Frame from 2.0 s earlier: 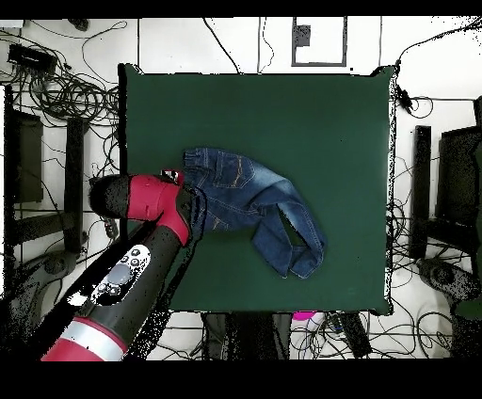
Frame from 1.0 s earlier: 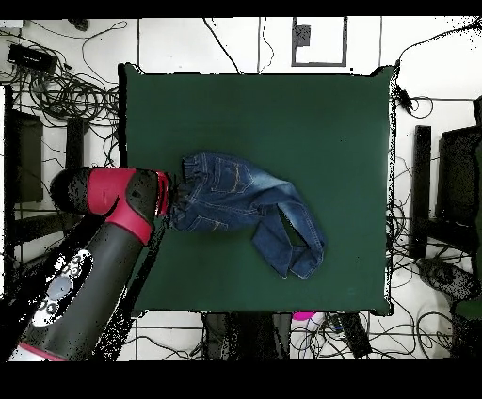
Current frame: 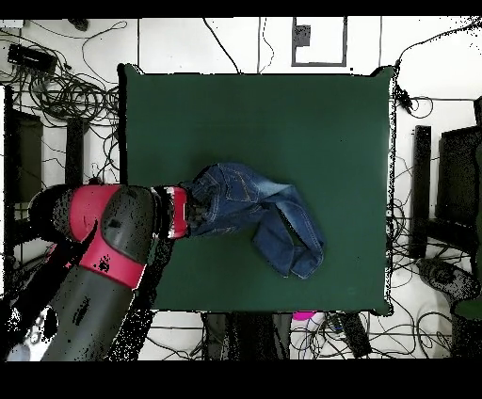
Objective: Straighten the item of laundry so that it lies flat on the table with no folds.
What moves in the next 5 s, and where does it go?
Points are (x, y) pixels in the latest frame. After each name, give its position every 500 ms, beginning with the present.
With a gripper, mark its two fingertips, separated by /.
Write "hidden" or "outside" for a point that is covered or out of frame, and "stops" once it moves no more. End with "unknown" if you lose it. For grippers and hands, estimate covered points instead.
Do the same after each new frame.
blue denim jeans: (255, 212) (256, 221) (258, 228) (266, 234) (281, 240) (295, 244) (318, 249) (335, 252) (349, 254) (374, 263) (390, 263)
gripper: (206, 212)/(206, 212) (222, 232)/(222, 232) (233, 247)/(233, 247) (263, 259)/(263, 259) (290, 272)/(290, 272) (312, 276)/(312, 276) (344, 283)/(344, 283) (370, 288)/(370, 288) (399, 293)/(399, 293) (446, 304)/(446, 304) outside

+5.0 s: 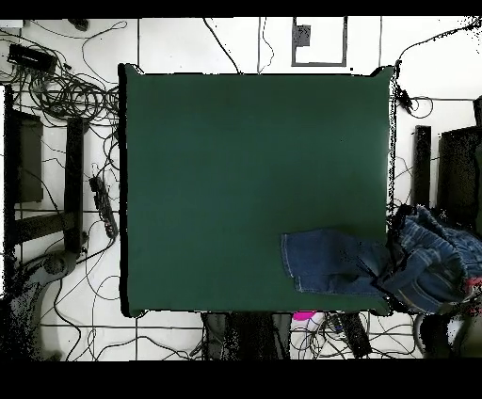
blue denim jeans: (392, 263) (399, 263) (403, 264) (405, 266) (408, 266) (415, 260) (422, 254) (427, 248) (439, 237) (457, 217) (462, 204)

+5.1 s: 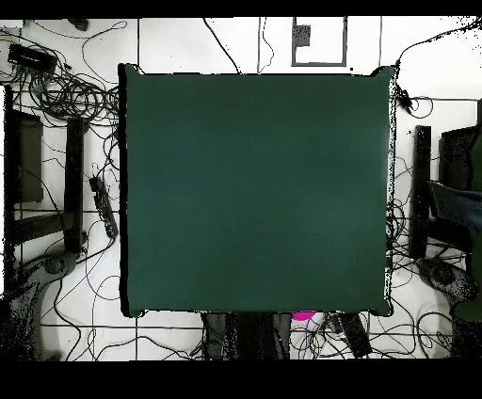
blue denim jeans: (462, 201) (462, 194) (457, 204) (455, 220) (453, 226) (443, 232) (426, 229) (405, 223) (385, 221) (362, 220) (347, 229)
gripper: outside outside outside outside outside outside (472, 241)/(472, 241) (445, 241)/(445, 241) (405, 237)/(405, 237) (362, 239)/(362, 239) (328, 252)/(328, 252)

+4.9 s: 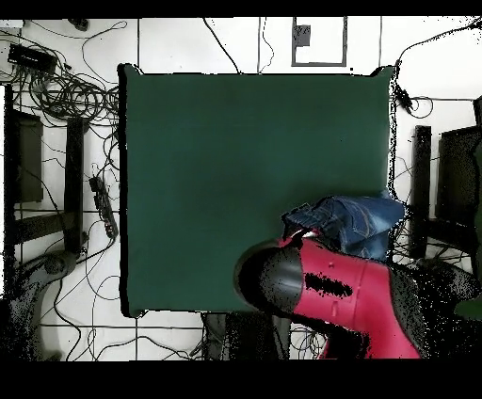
blue denim jeans: (349, 229) (335, 233) (323, 234) (313, 229) (306, 225) (298, 223) (286, 218) (274, 214) (269, 213) stops
gripper: (338, 249)/(338, 249) (297, 255)/(297, 255) (265, 248)/(265, 248) (244, 230)/(244, 230) (228, 228)/(228, 228) (209, 222)/(209, 222) (186, 210)/(186, 210) (174, 199)/(174, 199) (170, 197)/(170, 197) (170, 201)/(170, 201) (164, 192)/(168, 208)

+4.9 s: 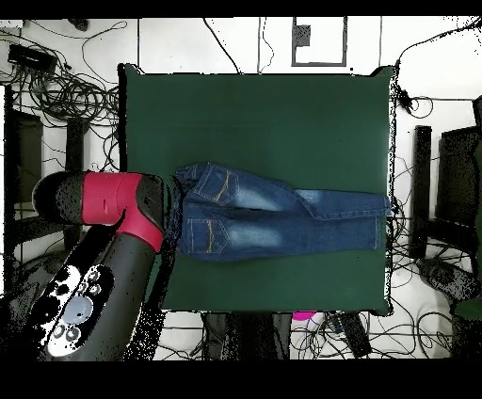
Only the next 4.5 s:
gripper: (165, 192)/(169, 208) (158, 188)/(162, 205) (172, 189)/(175, 207) (221, 188)/(223, 207) (261, 200)/(262, 218) (269, 210)/(269, 227) (282, 215)/(283, 231) (301, 223)/(302, 240) (302, 224)/(303, 240) (296, 220)/(298, 236)

